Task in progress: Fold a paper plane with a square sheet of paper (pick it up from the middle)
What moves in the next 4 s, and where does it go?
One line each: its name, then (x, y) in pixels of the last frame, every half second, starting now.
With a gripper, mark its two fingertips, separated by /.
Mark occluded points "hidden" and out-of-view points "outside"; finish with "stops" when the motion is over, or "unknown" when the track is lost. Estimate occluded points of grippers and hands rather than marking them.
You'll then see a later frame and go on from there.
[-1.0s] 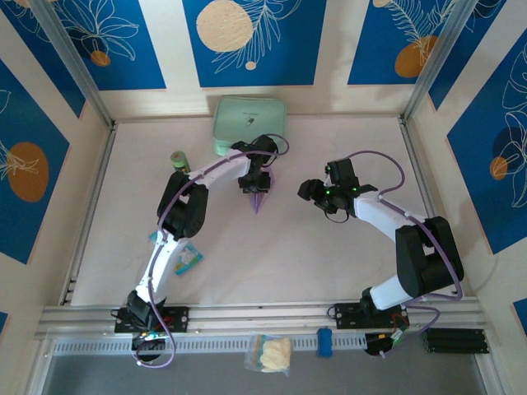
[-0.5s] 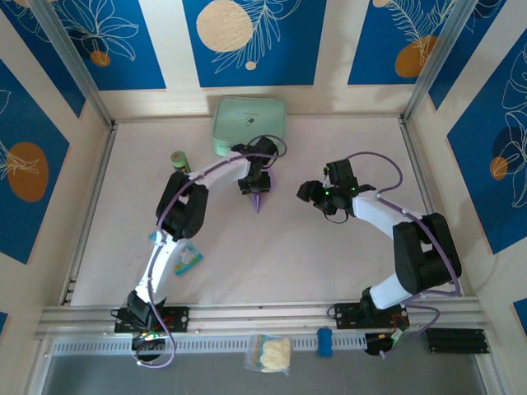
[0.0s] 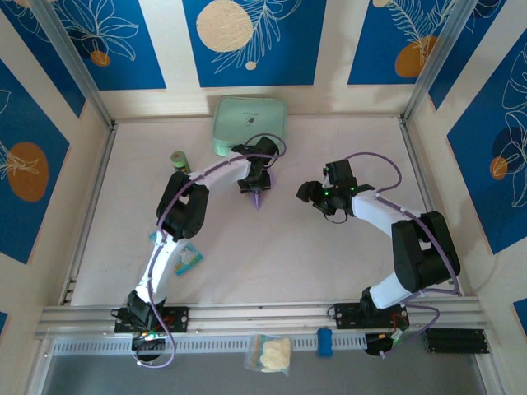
robot's left gripper: (249, 190)/(261, 188) (249, 189)/(262, 188) (249, 182)/(263, 181) (239, 168)/(257, 165) (165, 173)/(196, 164) (127, 206)/(157, 198) (149, 197)/(177, 195) (154, 185)/(182, 186) (155, 187)/(183, 188)
robot's right gripper: (302, 196)/(315, 203) (301, 196)/(315, 203) (301, 195)/(315, 203) (306, 179)/(323, 188) (337, 152)/(366, 161) (352, 183)/(380, 191) (336, 184)/(363, 184) stops

